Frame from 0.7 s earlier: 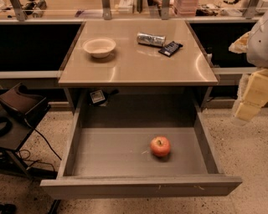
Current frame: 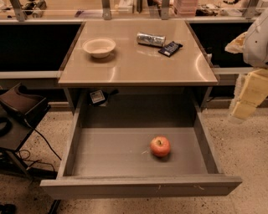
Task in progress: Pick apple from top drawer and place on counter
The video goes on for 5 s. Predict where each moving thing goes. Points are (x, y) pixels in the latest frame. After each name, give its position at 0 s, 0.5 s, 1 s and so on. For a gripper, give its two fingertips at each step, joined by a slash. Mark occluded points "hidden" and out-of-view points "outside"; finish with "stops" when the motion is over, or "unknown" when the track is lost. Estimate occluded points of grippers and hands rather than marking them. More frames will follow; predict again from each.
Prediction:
robot gripper: (226, 50)/(234, 121) (211, 62)/(221, 123) (196, 74)/(208, 125) (184, 84)/(197, 132) (172, 93)/(187, 139) (163, 101)/(178, 145) (160, 107)/(173, 150) (158, 113)/(168, 155) (158, 115)/(166, 157) (159, 118)/(165, 159) (159, 123)/(165, 162)

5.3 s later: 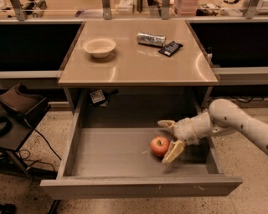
red apple: (160, 146) (160, 145) (159, 142) (161, 134) (170, 112) (176, 85) (174, 67) (165, 65) (165, 58) (166, 56) (167, 53)
robot gripper: (158, 123)/(164, 162) (157, 128)/(159, 158) (157, 131)/(157, 153) (158, 123)/(159, 144) (166, 102)/(167, 123) (173, 74)/(173, 95) (173, 56)/(171, 76) (164, 55)/(161, 73) (165, 49)/(160, 66) (167, 47)/(160, 63) (168, 45)/(161, 61)

